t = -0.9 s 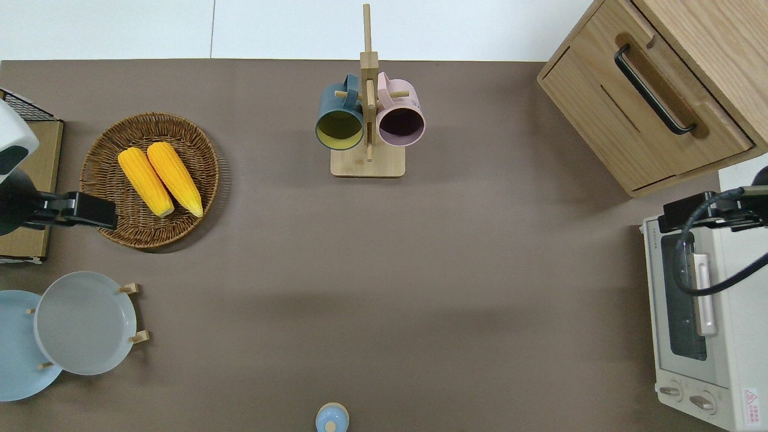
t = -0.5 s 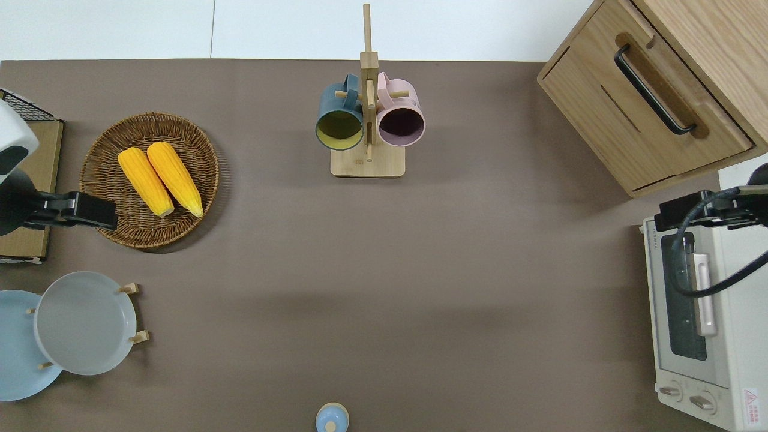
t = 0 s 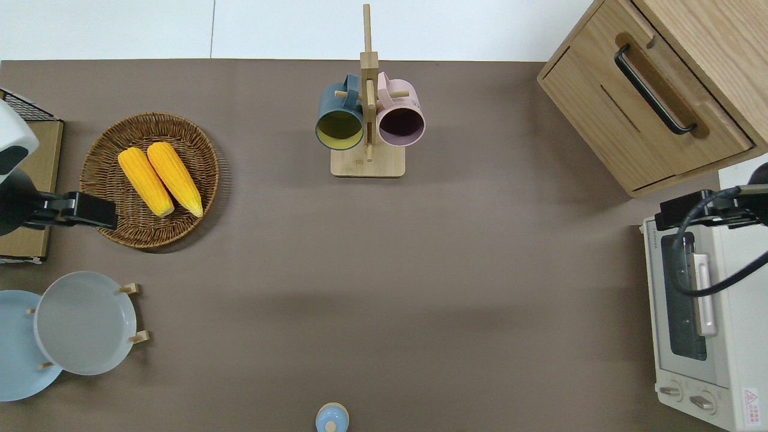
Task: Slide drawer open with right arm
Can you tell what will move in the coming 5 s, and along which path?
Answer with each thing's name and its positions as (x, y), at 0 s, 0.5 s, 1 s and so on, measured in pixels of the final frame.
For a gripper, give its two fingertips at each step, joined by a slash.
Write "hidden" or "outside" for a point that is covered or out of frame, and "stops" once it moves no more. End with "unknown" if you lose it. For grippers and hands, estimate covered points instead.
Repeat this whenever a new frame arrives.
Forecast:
wooden drawer with black handle: (689, 70) (689, 70) (689, 70) (689, 70) (689, 70) (689, 70) (689, 70) (689, 70) (689, 70) (678, 76) (649, 95)
right gripper: (660, 208)/(656, 222) (662, 197)/(659, 211) (635, 189)/(636, 202) (629, 155)/(630, 168) (640, 104)/(637, 116) (651, 63)/(644, 74) (660, 60)/(651, 72) (665, 60)/(656, 71) (653, 72)/(648, 79) (641, 80)/(636, 87) (602, 106)/(598, 113)

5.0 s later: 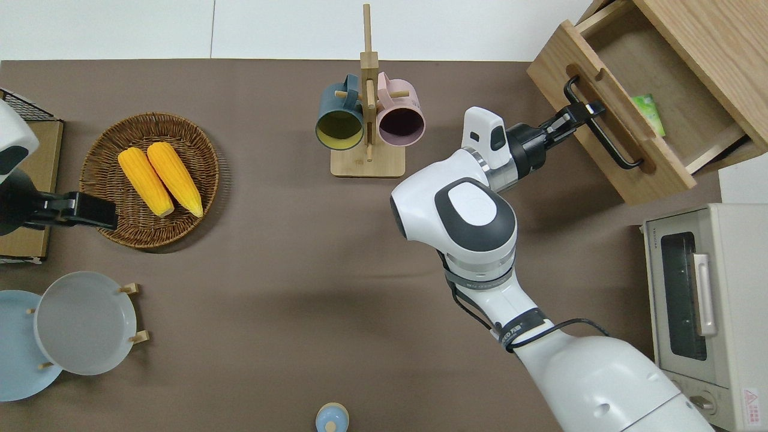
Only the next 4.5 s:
wooden drawer with black handle: (649, 95) (624, 112) (608, 121) (606, 123) stops
small green packet: (646, 118) (606, 141) (577, 161) (573, 163) (576, 167) (577, 169) (577, 169) (577, 169) hidden (577, 169)
right gripper: (602, 106)/(598, 113) (560, 131)/(556, 139) (529, 151)/(526, 158) (525, 153)/(521, 161) (513, 150)/(512, 158) (507, 147)/(507, 156) (494, 152)/(497, 158) (494, 171)/(493, 179) (481, 184)/(483, 197) (584, 176)/(587, 188)

